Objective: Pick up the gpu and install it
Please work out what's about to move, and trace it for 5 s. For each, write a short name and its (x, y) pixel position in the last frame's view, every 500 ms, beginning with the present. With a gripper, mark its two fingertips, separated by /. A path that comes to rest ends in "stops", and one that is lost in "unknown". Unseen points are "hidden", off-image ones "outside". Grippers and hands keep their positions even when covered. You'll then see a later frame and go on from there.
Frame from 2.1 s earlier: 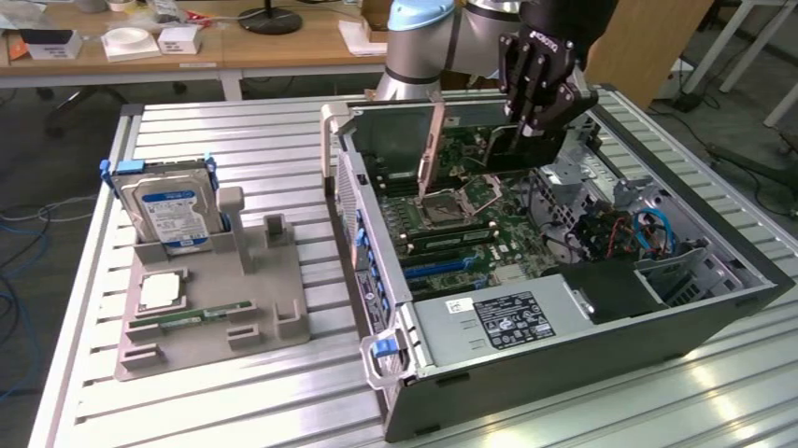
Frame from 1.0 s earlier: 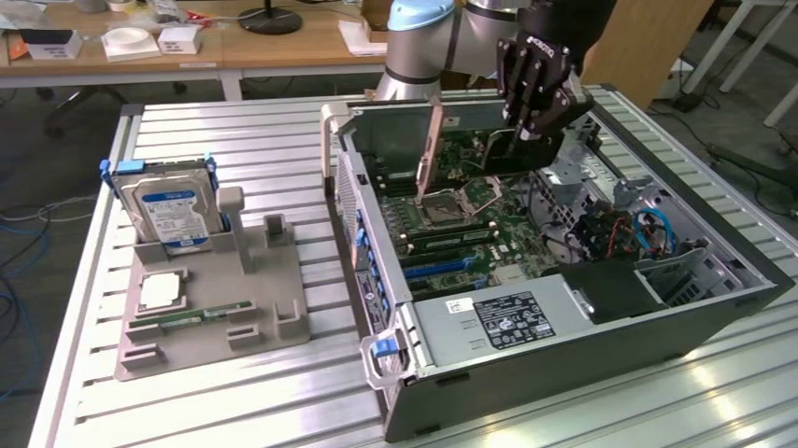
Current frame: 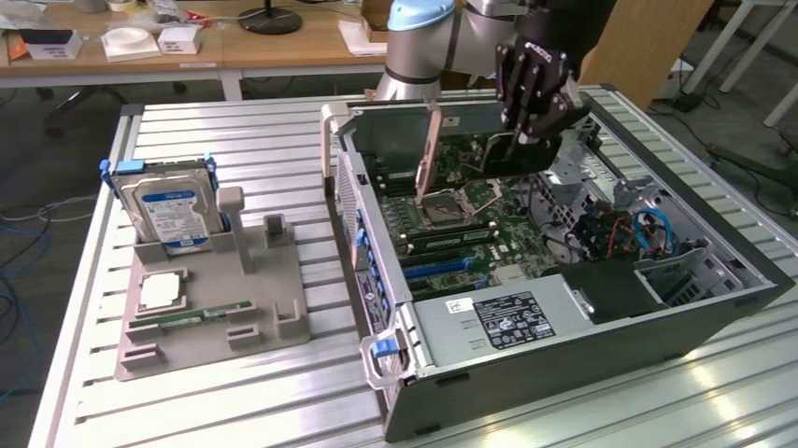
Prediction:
graphics card with metal bracket: (487, 157) (487, 158) (486, 160) (486, 162) (485, 164) (484, 165) (484, 167) (483, 169) stops
gripper: (505, 151)/(512, 160) (505, 153)/(511, 162) (504, 155)/(511, 164) (503, 157)/(510, 166) (503, 159)/(509, 168) (502, 160)/(509, 169) (502, 162)/(508, 171) (501, 164)/(507, 173) stops

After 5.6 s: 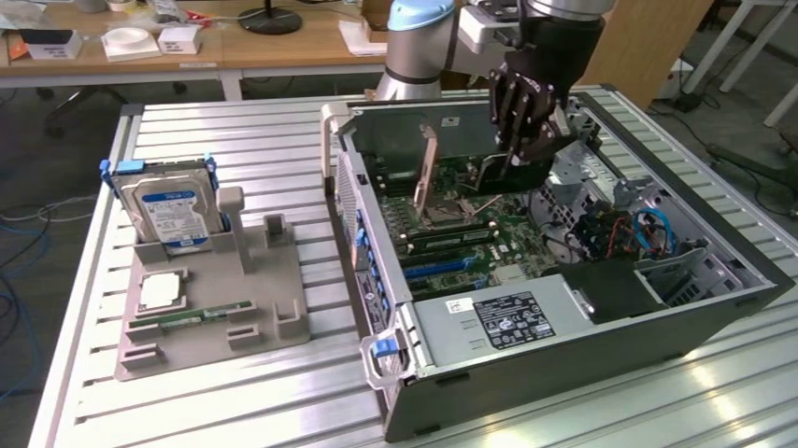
graphics card with metal bracket: (481, 175) (480, 179) (479, 182) (478, 185) (477, 188) (475, 191) (473, 194) (472, 195) stops
gripper: (500, 170)/(507, 179) (499, 173)/(505, 182) (497, 179)/(503, 187) (496, 181)/(502, 190) (495, 183)/(501, 192) (493, 187)/(499, 196) (490, 189)/(496, 198) (490, 189)/(496, 198) (489, 192)/(495, 201) stops

